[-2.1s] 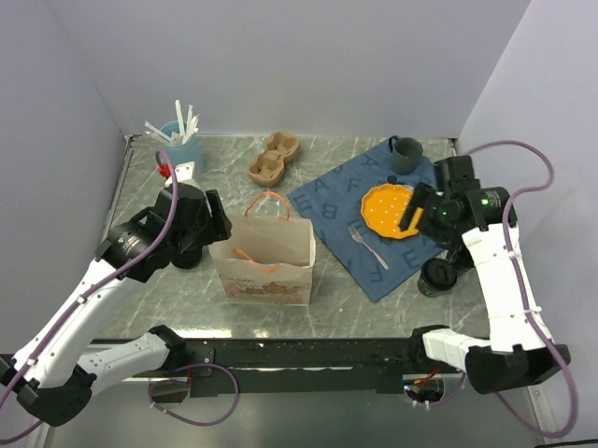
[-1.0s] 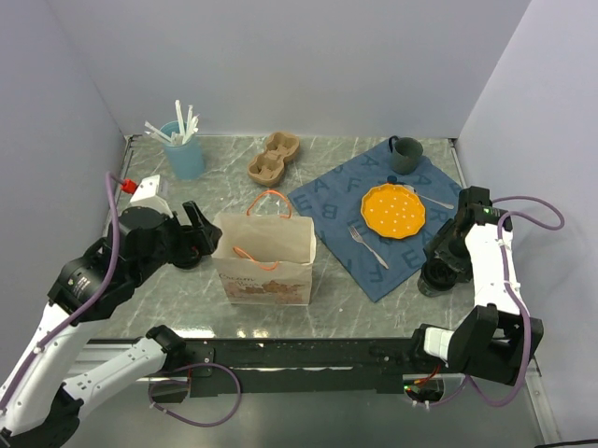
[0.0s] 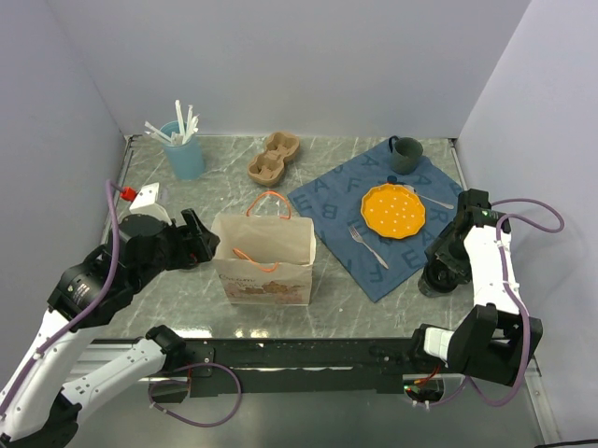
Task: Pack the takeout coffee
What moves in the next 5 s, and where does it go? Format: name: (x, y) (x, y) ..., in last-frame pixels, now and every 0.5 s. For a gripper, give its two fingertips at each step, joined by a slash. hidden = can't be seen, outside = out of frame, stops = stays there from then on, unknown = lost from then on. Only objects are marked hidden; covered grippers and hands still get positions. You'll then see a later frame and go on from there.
robot's left gripper: (183, 244)/(217, 237) (182, 244)/(216, 237) (193, 246)/(227, 241) (195, 247)/(230, 244) (195, 246)/(230, 244) (193, 245)/(228, 243) (194, 246)/(229, 244) (192, 247)/(227, 246) (192, 243)/(227, 242) stops
robot's right gripper: (433, 265)/(455, 282) (435, 267)/(453, 280) (429, 275)/(446, 285) (431, 264)/(454, 277) (431, 264)/(459, 279) (430, 263)/(458, 277) (426, 265)/(454, 279) (426, 267)/(453, 280) (427, 268)/(452, 280) (425, 272)/(443, 280) (425, 268)/(451, 278)

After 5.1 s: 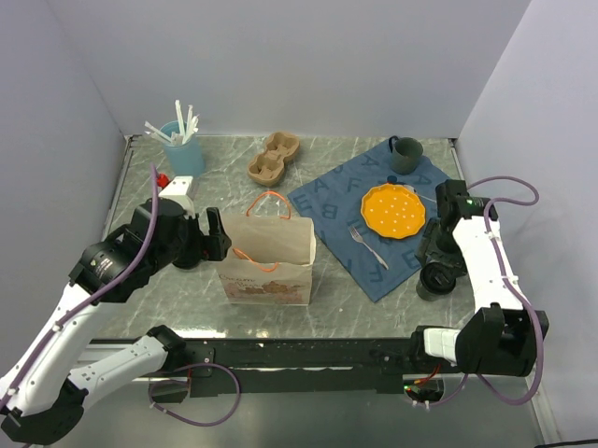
black lidded coffee cup: (435, 282) (435, 282) (434, 282) (432, 282) (419, 286) (389, 293) (353, 299) (340, 296) (340, 296) stops
robot's left gripper: (193, 240)/(229, 241) (194, 240)/(229, 242) (192, 239)/(228, 242) (192, 239)/(228, 241) (193, 236)/(230, 239) (191, 237)/(228, 240) (181, 238)/(220, 235) (178, 241)/(216, 236) (172, 239)/(211, 234) stops
robot's right gripper: (426, 266)/(453, 277) (428, 268)/(457, 281) (426, 271)/(452, 284) (427, 271)/(451, 284) (417, 277)/(442, 288) (379, 286)/(405, 291) (344, 297)/(369, 292) (335, 297)/(363, 288) (328, 293)/(356, 285) stops

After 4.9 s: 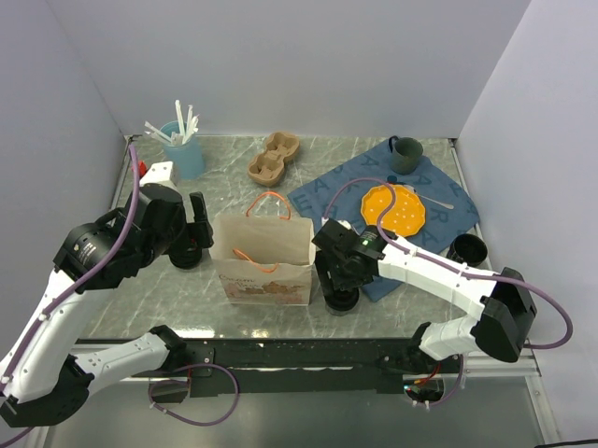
black lidded coffee cup: (342, 297) (352, 288) (351, 247) (335, 219) (297, 229) hidden hidden hidden hidden hidden hidden
paper bag with orange handles: (264, 259) (264, 259) (264, 259) (264, 259) (268, 260) (268, 261) (265, 267) (264, 275) (266, 276) stops
robot's left gripper: (170, 234)/(210, 230) (184, 236)/(212, 233) (202, 223)/(214, 222) (204, 223)/(217, 221) (225, 224)/(225, 224) (231, 222)/(233, 222) (204, 241)/(226, 240) (208, 257)/(214, 257) (226, 247)/(226, 247) (217, 247)/(231, 252) (206, 260)/(219, 261)
robot's right gripper: (329, 291)/(354, 284) (340, 291)/(366, 283) (343, 247)/(371, 239) (333, 219)/(360, 203) (292, 234)/(313, 211) (277, 254)/(294, 226) (279, 285)/(294, 257) (279, 302)/(293, 273) (284, 295)/(298, 266) (274, 293)/(288, 265) (269, 294)/(284, 266)

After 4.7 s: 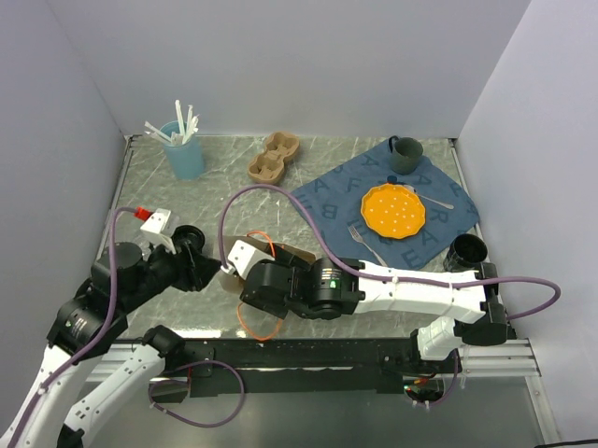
paper bag with orange handles: (267, 272) (268, 272) (268, 272) (272, 269) (276, 259) (282, 251) (279, 251) (277, 249) (278, 244) (278, 240) (277, 246)
robot's left gripper: (207, 257)/(222, 261) (207, 259)/(221, 260) (218, 257)/(227, 258) (224, 256)/(224, 256) (235, 247)/(235, 247) (242, 240)/(242, 240) (218, 246)/(237, 249) (219, 242)/(230, 242) (231, 238)/(231, 238) (235, 236)/(235, 236) (228, 238)/(240, 242)
robot's right gripper: (272, 293)/(286, 266) (269, 295)/(283, 267) (273, 298)/(286, 270) (276, 297)/(289, 270) (280, 277)/(290, 249) (284, 268)/(293, 240) (272, 269)/(283, 242) (271, 271)/(281, 244) (276, 257)/(287, 230) (279, 242)/(291, 216) (287, 265)/(296, 239)

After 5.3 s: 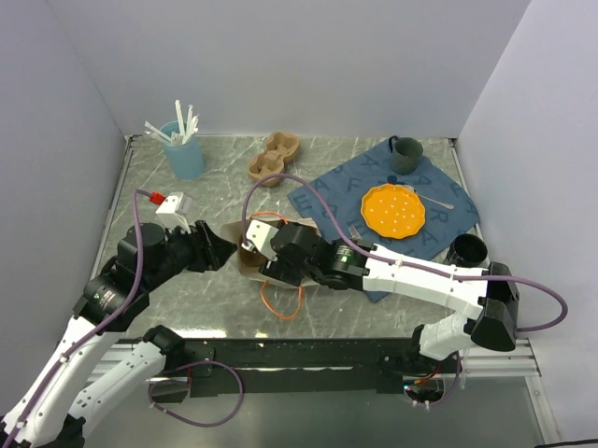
paper bag with orange handles: (274, 252) (273, 254) (276, 260) (277, 256) (277, 250) (276, 242) (276, 238) (276, 233) stops
robot's left gripper: (219, 244)/(236, 245) (224, 251)/(234, 251) (232, 256)/(232, 256) (235, 257)/(235, 257) (238, 252)/(238, 252) (238, 246)/(238, 246) (241, 249)/(241, 249) stops
robot's right gripper: (284, 266)/(295, 240) (277, 264)/(289, 239) (283, 272)/(295, 248) (285, 263)/(298, 240) (281, 257)/(290, 233) (300, 253)/(301, 227) (290, 248)/(288, 223) (287, 234)/(287, 210) (292, 232)/(290, 208) (287, 233)/(286, 208) (286, 235)/(285, 211)

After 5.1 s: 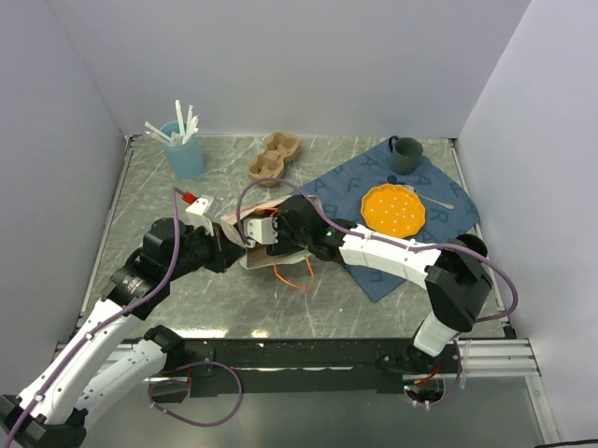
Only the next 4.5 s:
black lidded coffee cup: hidden hidden hidden hidden hidden hidden (289, 244) (298, 227) (325, 195) (365, 175)
paper bag with orange handles: (274, 232) (272, 233) (271, 234) (273, 233) (279, 227) (288, 237) (302, 245) (313, 243) stops
robot's left gripper: (245, 249)/(245, 249) (244, 251)/(244, 251) (245, 252)/(245, 252) (243, 248)/(243, 248) (241, 234)/(243, 234) (211, 216)/(234, 216) (232, 170)/(251, 180) (261, 129)/(276, 147) (294, 127)/(301, 149) (341, 170)/(338, 196)
robot's right gripper: (285, 234)/(284, 210) (280, 234)/(281, 210) (282, 237)/(282, 213) (281, 234)/(284, 209) (273, 230)/(281, 203) (280, 254)/(288, 226) (291, 261)/(297, 233) (300, 241)/(310, 212) (323, 212)/(344, 183) (362, 193)/(391, 167)

